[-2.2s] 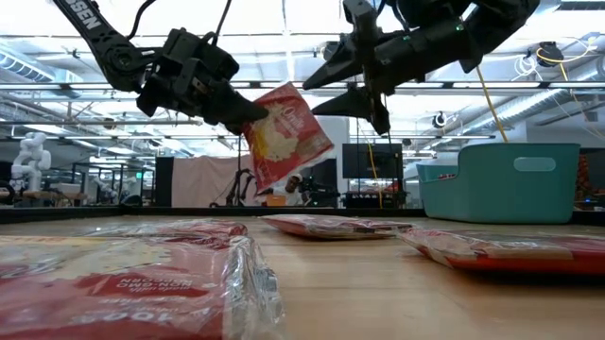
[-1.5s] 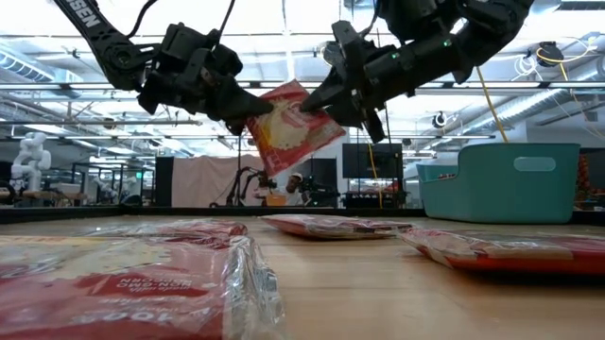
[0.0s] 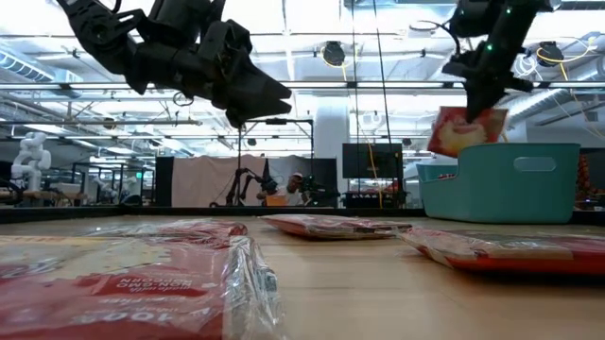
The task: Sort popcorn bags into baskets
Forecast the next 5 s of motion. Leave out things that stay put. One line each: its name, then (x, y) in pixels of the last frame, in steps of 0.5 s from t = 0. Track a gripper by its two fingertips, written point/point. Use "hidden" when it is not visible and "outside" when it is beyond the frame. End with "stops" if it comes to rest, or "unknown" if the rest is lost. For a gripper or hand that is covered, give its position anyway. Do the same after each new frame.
red popcorn bag: (333, 227) (333, 227) (333, 227) (333, 227) (333, 227) (337, 226) (343, 226) (342, 217) (339, 206) (337, 195) (337, 220)
robot's left gripper: (290, 108)/(290, 95) (291, 105)/(289, 94) (291, 105)/(289, 94) (270, 145)/(266, 138) (255, 167)/(252, 171) (271, 210)/(265, 224) (299, 227)/(299, 228) (306, 177)/(306, 177) (290, 172)/(290, 172) (291, 166)/(291, 166) (289, 157)/(289, 157)
robot's right gripper: (470, 120)/(470, 120) (471, 150)/(474, 151) (468, 148)/(483, 148) (404, 56)/(408, 70) (406, 43)/(400, 61) (415, 82)/(407, 98) (413, 84)/(406, 101) (381, 128)/(382, 137) (334, 177)/(337, 163) (329, 194)/(337, 177) (342, 181)/(342, 179)

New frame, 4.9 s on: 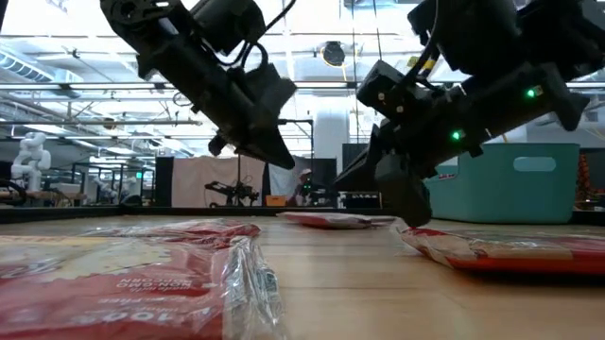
red popcorn bag: (337, 220) (337, 220) (337, 220) (340, 220) (344, 219) (345, 219) (344, 218) (340, 212) (340, 205) (340, 198) (326, 181)
robot's left gripper: (291, 164)/(291, 164) (272, 190)/(273, 198) (284, 196)/(279, 212) (306, 215)/(302, 224) (310, 216)/(307, 224) (286, 192)/(284, 197) (286, 191)/(286, 195) (300, 180)/(300, 184) (297, 205)/(296, 214) (309, 199)/(309, 215) (306, 165)/(307, 167)
robot's right gripper: (339, 186)/(339, 185) (358, 175)/(357, 172) (360, 194)/(356, 188) (367, 204)/(363, 197) (389, 232)/(381, 222) (388, 207)/(385, 200) (400, 229)/(398, 222) (394, 203)/(394, 203) (392, 201)/(392, 201) (390, 202)/(390, 202) (387, 140)/(389, 140)

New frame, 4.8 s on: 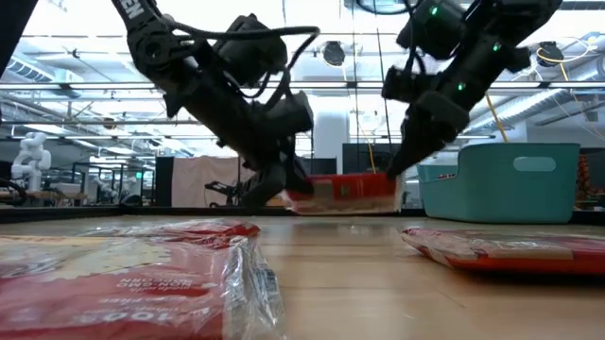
red popcorn bag: (340, 194) (303, 162) (308, 126) (294, 111) (289, 112) (288, 116) (293, 106) (298, 104) (307, 102) (347, 110) (401, 102)
robot's left gripper: (311, 185)/(311, 187) (290, 143)/(291, 143) (295, 99)/(297, 100) (284, 93)/(286, 94) (279, 94)/(281, 95) (278, 100)/(279, 101) (283, 94)/(284, 96) (287, 93)/(288, 95) (289, 90)/(292, 100) (269, 90)/(284, 108) (284, 96)/(294, 103)
robot's right gripper: (389, 174)/(389, 174) (340, 63)/(348, 80) (313, 82)/(328, 108) (321, 48)/(330, 60) (322, 55)/(335, 75) (319, 69)/(328, 94) (314, 77)/(319, 100) (312, 94)/(316, 106) (316, 98)/(316, 99) (354, 98)/(354, 98) (416, 81)/(417, 82)

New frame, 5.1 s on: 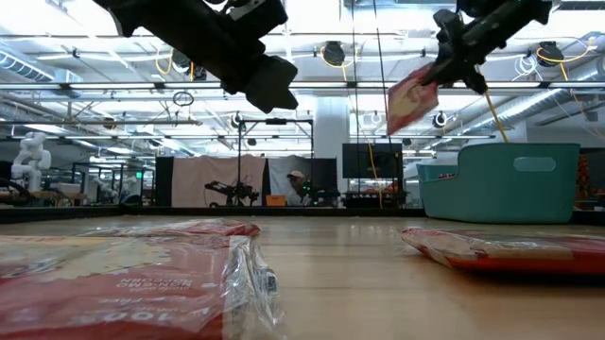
red popcorn bag: (412, 100) (455, 120) (463, 143) (467, 149) hidden hidden hidden hidden hidden hidden hidden
red popcorn bag: (176, 232) (176, 232) (176, 232) (176, 232) (176, 232) (176, 232) (176, 232) (176, 232) (189, 230) (230, 225) (230, 225)
robot's left gripper: (287, 97)/(296, 103) (293, 104)/(300, 108) (298, 108)/(304, 112) (297, 111)/(303, 114) (291, 121)/(296, 125) (263, 166)/(265, 170) (191, 167)/(172, 170) (125, 187)/(95, 192) (186, 218)/(184, 225) (221, 208)/(224, 213) (191, 163)/(190, 163)
robot's right gripper: (423, 83)/(423, 84) (457, 103)/(458, 103) (465, 130)/(466, 130) (463, 133)/(471, 135) (436, 106)/(445, 110) (389, 60)/(391, 76) (357, 47)/(355, 66) (344, 58)/(341, 77) (354, 49)/(348, 71) (356, 53)/(350, 75) (356, 65)/(353, 85)

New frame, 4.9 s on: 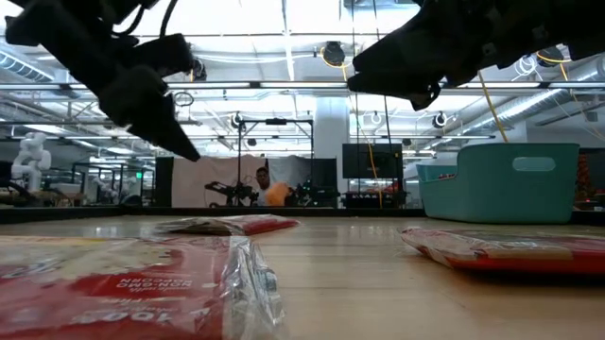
red popcorn bag: (230, 225) (230, 225) (252, 224) (274, 203) (290, 168) (293, 160) (315, 154) (369, 138) (423, 122) (452, 134) (455, 146)
robot's left gripper: (199, 157)/(200, 158) (166, 206)/(162, 214) (189, 241)/(188, 248) (236, 192)/(236, 192) (247, 112)/(247, 112) (250, 110)/(250, 110) (257, 95)/(257, 94) (262, 75)/(268, 68) (264, 74)/(269, 66) (263, 72)/(267, 63) (264, 73)/(267, 61)
robot's right gripper: (355, 65)/(352, 84) (368, 52)/(361, 76) (367, 50)/(360, 74) (359, 70)/(357, 84) (341, 100)/(343, 99) (320, 140)/(323, 140) (323, 152)/(323, 152) (385, 94)/(385, 95) (445, 84)/(446, 85) (459, 119)/(459, 120) (462, 130)/(464, 131)

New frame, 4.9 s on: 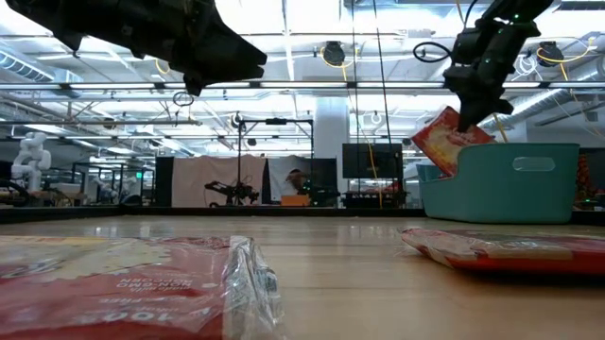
red popcorn bag: (128, 287) (128, 287) (128, 287) (128, 287) (128, 287) (131, 286) (139, 283) stops
red popcorn bag: hidden hidden hidden hidden hidden hidden (84, 225) (99, 224) (99, 224) (182, 222) (204, 222)
robot's left gripper: (264, 73)/(267, 62) (264, 73)/(267, 61) (260, 83)/(263, 73) (193, 121)/(183, 110) (55, 178)/outside (75, 234)/(18, 253) (186, 173)/(189, 188) (140, 181)/(140, 182) (85, 195)/(66, 199) (154, 207)/(152, 218) (206, 173)/(202, 177)
robot's right gripper: (461, 130)/(463, 130) (458, 130)/(465, 133) (428, 103)/(432, 109) (404, 84)/(403, 94) (387, 71)/(382, 81) (376, 97)/(370, 106) (355, 93)/(355, 100) (358, 109)/(357, 115) (365, 107)/(360, 114) (358, 104)/(357, 112) (355, 114)/(357, 122)

